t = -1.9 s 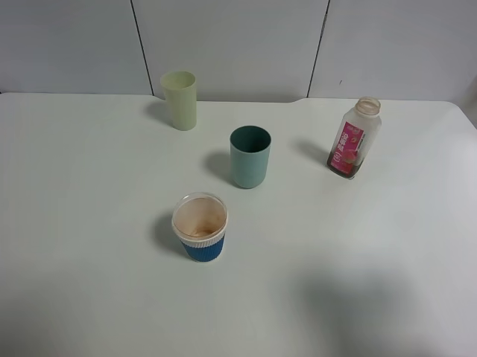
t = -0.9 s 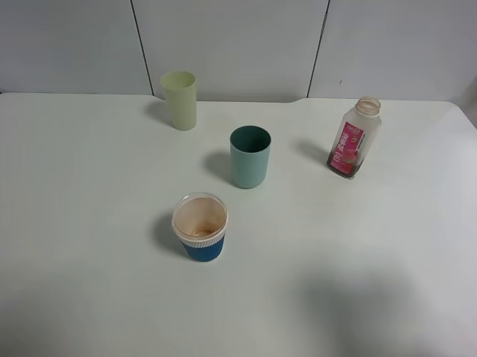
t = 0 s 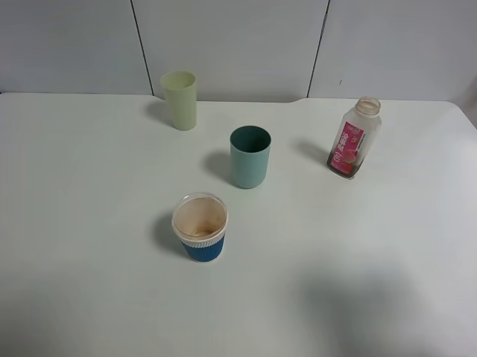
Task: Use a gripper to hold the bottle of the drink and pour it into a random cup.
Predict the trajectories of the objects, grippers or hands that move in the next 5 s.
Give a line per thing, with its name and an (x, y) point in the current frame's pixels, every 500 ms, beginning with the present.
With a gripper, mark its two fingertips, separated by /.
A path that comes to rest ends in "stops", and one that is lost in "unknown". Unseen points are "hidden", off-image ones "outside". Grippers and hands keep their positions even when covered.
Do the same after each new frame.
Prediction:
black robot gripper: outside outside outside outside (452, 174)/(450, 161) (413, 184)/(411, 174) (392, 193)/(391, 184) (373, 191)/(371, 183) (353, 181)/(354, 174) (335, 169)/(350, 159) (334, 164)/(350, 152)

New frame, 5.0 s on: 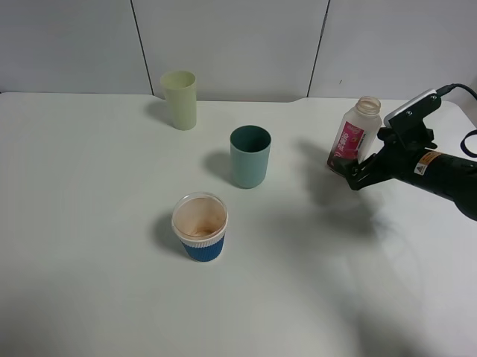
clear drink bottle with pink label: (354, 139) (354, 139) (354, 139) (354, 139) (354, 137) (357, 131) (356, 122) (329, 104) (296, 82) (285, 83) (285, 91)
black robot gripper: (334, 164)/(350, 152) (329, 160)/(351, 143) (340, 155)/(371, 129) (336, 152)/(366, 126) (340, 153)/(362, 136) (344, 149)/(362, 135) (342, 141)/(360, 127) (316, 124)/(333, 112) (289, 104)/(305, 91) (285, 103)/(298, 83) (288, 110)/(299, 85)

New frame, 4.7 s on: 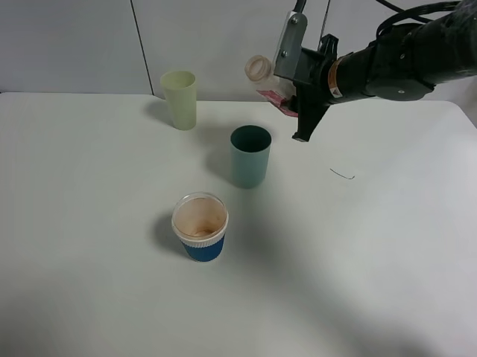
clear drink bottle with pink label: (284, 88) (285, 93) (286, 98) (290, 99) (289, 91) (284, 78) (285, 78) stops
black robot gripper: (287, 106)/(300, 84) (288, 111)/(299, 86) (289, 116)/(297, 88) (295, 116)/(299, 86) (296, 107)/(298, 78) (293, 92)/(293, 64) (296, 91)/(291, 63) (297, 91)/(290, 64) (298, 91)/(288, 64) stops

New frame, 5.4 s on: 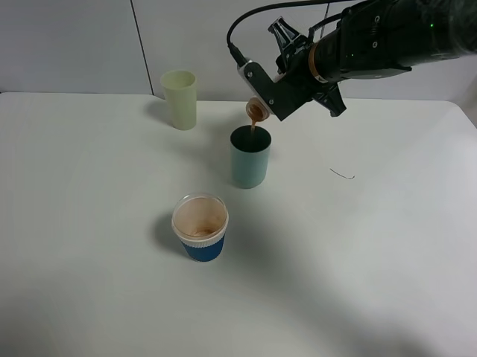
clear drink bottle with pink label: (283, 83) (283, 84) (283, 84) (283, 84) (282, 82) (281, 79) (278, 79) (278, 79) (278, 80) (278, 80) (273, 81)
black robot gripper: (299, 89)/(284, 65) (300, 88)/(283, 65) (300, 88)/(282, 65) (301, 88)/(282, 65) (300, 85)/(281, 64) (299, 81)/(279, 61) (297, 79)/(275, 61) (297, 79)/(274, 62) (297, 79)/(274, 62) (297, 79)/(274, 62) (293, 80)/(269, 63)

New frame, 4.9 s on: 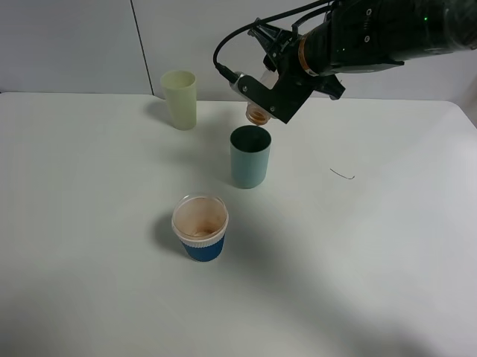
clear drink bottle with pink label: (274, 81) (271, 81) (264, 71) (261, 68) (259, 69) (257, 70) (255, 71) (255, 71) (266, 61) (303, 53) (325, 76)
black robot gripper: (293, 80)/(270, 63) (291, 80)/(266, 63) (284, 70)/(259, 54) (281, 66)/(255, 51) (280, 65)/(252, 52) (278, 64)/(250, 53) (275, 64)/(246, 55) (274, 65)/(247, 55) (280, 70)/(270, 45) (291, 84)/(315, 55) (305, 109)/(337, 84)

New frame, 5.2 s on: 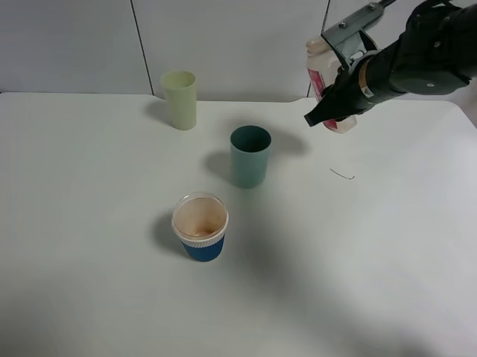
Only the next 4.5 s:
clear drink bottle with pink label: (330, 86) (325, 121) (341, 126) (350, 131) (349, 136) (348, 139) stops
black robot gripper: (309, 119)/(341, 95) (316, 141)/(334, 130) (329, 145)/(347, 134) (334, 151)/(353, 138) (327, 158)/(350, 143) (320, 162)/(353, 143) (345, 128)/(364, 113) (371, 92)/(376, 82) outside outside

